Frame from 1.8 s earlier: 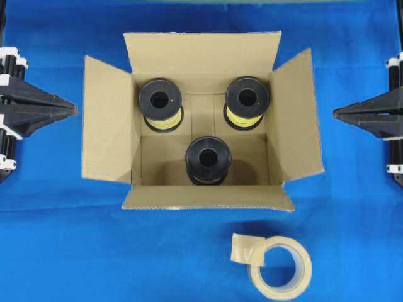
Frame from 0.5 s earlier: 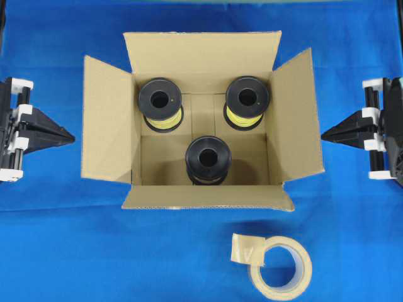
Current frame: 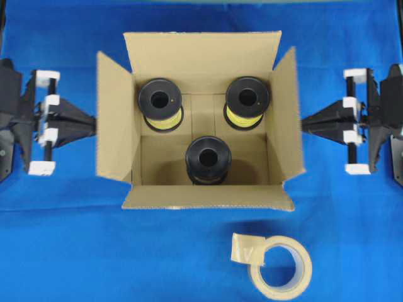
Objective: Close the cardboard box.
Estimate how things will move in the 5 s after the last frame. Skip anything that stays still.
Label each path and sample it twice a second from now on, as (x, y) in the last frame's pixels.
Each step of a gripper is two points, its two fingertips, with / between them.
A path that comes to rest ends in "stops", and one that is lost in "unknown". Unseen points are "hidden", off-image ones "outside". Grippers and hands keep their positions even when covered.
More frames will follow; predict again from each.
cardboard box: (203, 123) (205, 121) (205, 119) (205, 117) (205, 115) (205, 112) (205, 112) (205, 111) (205, 109) (205, 106) (205, 104)
robot's left gripper: (103, 127)/(103, 130) (150, 115)/(151, 118) (180, 121)/(181, 123) (207, 109)/(207, 111) (230, 68)/(230, 71) (228, 70)/(229, 72) (228, 70)/(229, 73) stops
robot's right gripper: (298, 129)/(298, 124) (261, 127)/(261, 122) (240, 136)/(241, 131) (240, 136)/(240, 131) (240, 137)/(240, 132) (240, 139)/(240, 134) (251, 146)/(251, 141) (287, 223)/(285, 217) (280, 240)/(278, 234) (279, 189)/(278, 184) (270, 154)/(270, 149)

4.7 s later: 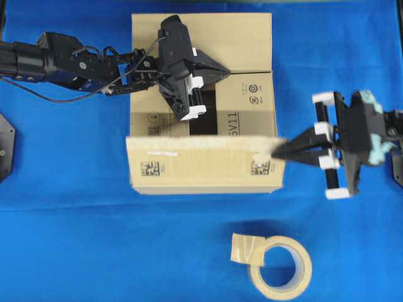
cardboard box: (205, 104) (205, 104) (205, 104) (205, 104) (205, 104) (205, 105) (205, 116) (205, 131) stops
robot's left gripper: (227, 72)/(227, 75) (227, 73)/(227, 75) (231, 52)/(232, 55) outside outside (193, 6)/(194, 8) (185, 38)/(186, 40) (176, 96)/(176, 99) (167, 116)/(168, 119) (168, 121)/(168, 124) (168, 122)/(168, 125)
robot's right gripper: (276, 158)/(275, 153) (266, 155)/(266, 150) (264, 155)/(264, 150) (263, 155)/(263, 150) (261, 154)/(261, 150) (261, 154)/(261, 150) (261, 152)/(261, 148) (261, 151)/(261, 147) (261, 149)/(261, 144) (259, 130)/(259, 125) (260, 125)/(261, 120)

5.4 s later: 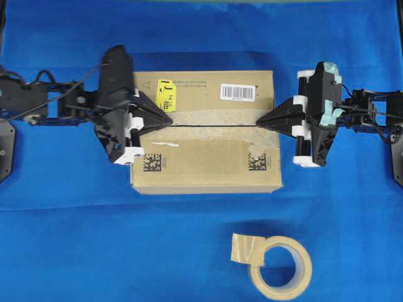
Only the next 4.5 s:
robot's left gripper: (170, 121)/(170, 124) (154, 123)/(154, 125) (153, 126)/(153, 128) stops

